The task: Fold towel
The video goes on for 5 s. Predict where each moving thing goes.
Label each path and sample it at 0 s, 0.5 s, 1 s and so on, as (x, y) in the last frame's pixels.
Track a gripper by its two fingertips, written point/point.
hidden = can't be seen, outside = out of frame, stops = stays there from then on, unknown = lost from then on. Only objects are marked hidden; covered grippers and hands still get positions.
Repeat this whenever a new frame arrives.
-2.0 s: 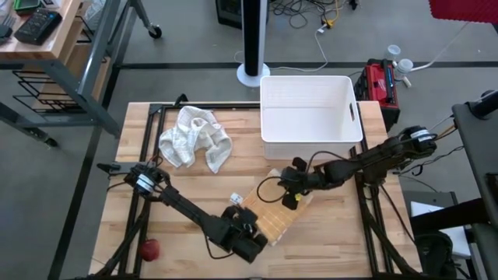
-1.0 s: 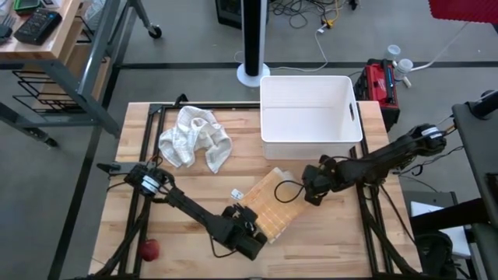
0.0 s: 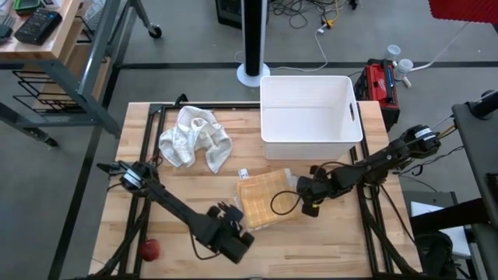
white plaid towel: (195, 138) (195, 138) (195, 138) (195, 138) (195, 138) (195, 138) (195, 138) (202, 147) (220, 184) (217, 203) (219, 204)
robot's left gripper: (238, 223)/(240, 225) (243, 225)/(244, 226) (242, 206)/(243, 207) (225, 200)/(226, 201) (203, 168)/(205, 169) (191, 151)/(197, 153) (189, 150)/(195, 152) (209, 158)/(209, 158) (230, 197)/(230, 197) (248, 207)/(248, 207) (254, 206)/(254, 206)
robot's right gripper: (303, 193)/(303, 193) (301, 194)/(301, 194) (293, 193)/(293, 193) (300, 189)/(300, 189) (302, 188)/(302, 188) (299, 189)/(299, 189) (298, 189)/(298, 189) (297, 189)/(297, 189) (278, 201)/(278, 201) (275, 218)/(274, 215) (261, 218)/(259, 206)

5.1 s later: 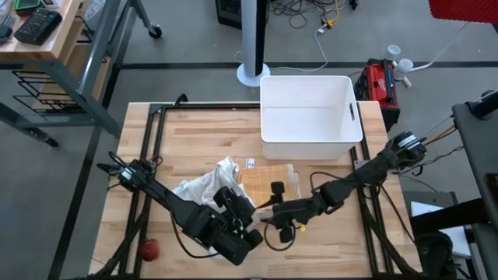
folded orange checked towel: (267, 191) (267, 191) (269, 191) (270, 193) (274, 201) stops
white plaid towel: (219, 205) (229, 209) (237, 215) (239, 221) (245, 245) (246, 245) (247, 246) (248, 245) (256, 243) (262, 238) (266, 232)
robot's left gripper: (256, 207)/(256, 207) (253, 205)/(256, 209) (244, 196)/(248, 200) (233, 191)/(237, 194) (250, 234)/(251, 235) (242, 229)/(243, 231) (226, 227)/(230, 234) (225, 230)/(225, 231) (204, 242)/(204, 242) (201, 251)/(201, 251) (202, 249)/(202, 249)
robot's right gripper: (258, 219)/(256, 208) (285, 224)/(285, 224) (306, 225)/(306, 225) (302, 227)/(302, 227) (303, 226)/(303, 226) (302, 226)/(302, 226) (300, 227)/(300, 227) (301, 227)/(301, 227) (311, 209)/(311, 209) (320, 188)/(320, 188) (330, 176)/(330, 176)

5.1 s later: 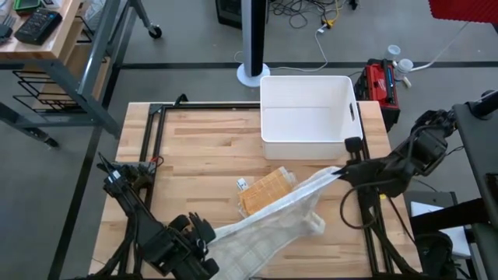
white plaid towel: (267, 230) (267, 230) (267, 230) (266, 231) (265, 231) (267, 229) (281, 210) (290, 191) stops
robot's left gripper: (205, 246)/(205, 246) (211, 244)/(212, 246) (204, 235)/(207, 241) (197, 233)/(202, 240) (193, 233)/(193, 233) (194, 249)/(194, 249) (166, 245)/(166, 245) (162, 227)/(162, 227) (169, 264)/(169, 264) (157, 273)/(157, 273) (183, 248)/(183, 248)
robot's right gripper: (331, 176)/(331, 176) (330, 178)/(330, 178) (331, 182)/(331, 182) (330, 185)/(330, 185) (332, 183)/(332, 183) (344, 167)/(344, 167) (377, 144)/(377, 144) (391, 121)/(391, 121) (385, 198)/(385, 198) (376, 195)/(376, 195) (373, 141)/(373, 141)

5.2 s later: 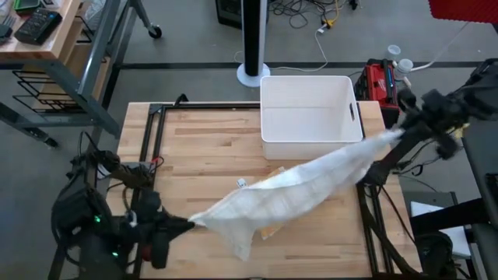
white plaid towel: (288, 191) (295, 207) (297, 224) (289, 238) (295, 242) (288, 239) (286, 235) (283, 230) (280, 225) (278, 221) (278, 221)
robot's left gripper: (195, 224)/(195, 224) (160, 263)/(160, 263) outside outside outside (209, 263)/(209, 263) (211, 241)/(212, 241) (183, 229)/(184, 229) (197, 241)/(204, 246) (197, 269)/(204, 271) (198, 262)/(205, 264)
robot's right gripper: (388, 145)/(388, 145) (405, 177)/(405, 177) (394, 197)/(394, 197) (396, 227)/(396, 227) (396, 239)/(396, 239) (367, 207)/(367, 207) (357, 195)/(357, 195) (355, 191)/(355, 191) (354, 195)/(355, 188) (352, 197)/(354, 187) (351, 199)/(353, 189)

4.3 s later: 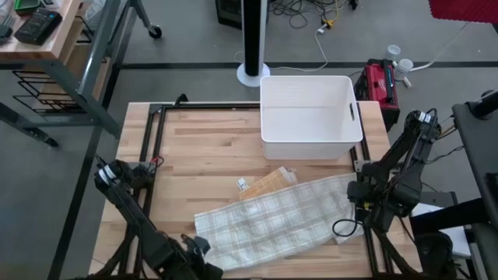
white plaid towel: (278, 222) (278, 221) (278, 221) (279, 220) (284, 217) (283, 218) (274, 225) (272, 229) (273, 229) (274, 229) (276, 232)
robot's left gripper: (203, 271)/(210, 274) (199, 263)/(205, 265) (208, 263)/(214, 265) (217, 258)/(217, 258) (210, 243)/(210, 243) (219, 238)/(219, 238) (209, 245)/(209, 245) (209, 246)/(209, 246) (210, 240)/(210, 240) stops
robot's right gripper: (354, 197)/(355, 187) (352, 198)/(353, 188) (351, 199)/(352, 189) (349, 199)/(350, 189) (350, 221)/(347, 210) (353, 232)/(349, 222) (333, 236)/(330, 228) (326, 235)/(326, 234) (334, 242)/(333, 240) (319, 251)/(315, 244) (318, 244)/(318, 244)

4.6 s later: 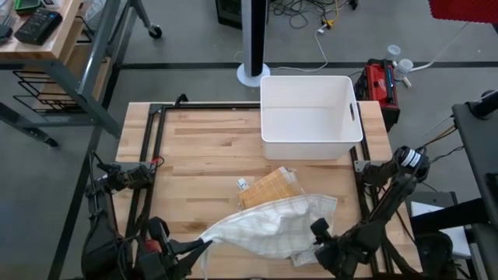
white plaid towel: (274, 229) (276, 233) (278, 236) (280, 241) (278, 245) (276, 248) stops
robot's left gripper: (212, 239)/(212, 239) (212, 239)/(212, 239) (205, 254)/(205, 254) (193, 276)/(193, 277) outside outside outside outside (217, 275)/(217, 275) (221, 274)/(221, 274) outside
robot's right gripper: (318, 251)/(314, 243) (324, 244)/(324, 244) (355, 236)/(355, 236) (366, 210)/(366, 210) (349, 213)/(348, 205) (344, 230)/(344, 222) (337, 226)/(340, 219) (328, 230)/(330, 221) (326, 231)/(326, 224) (328, 233)/(328, 233) (341, 220)/(341, 220)

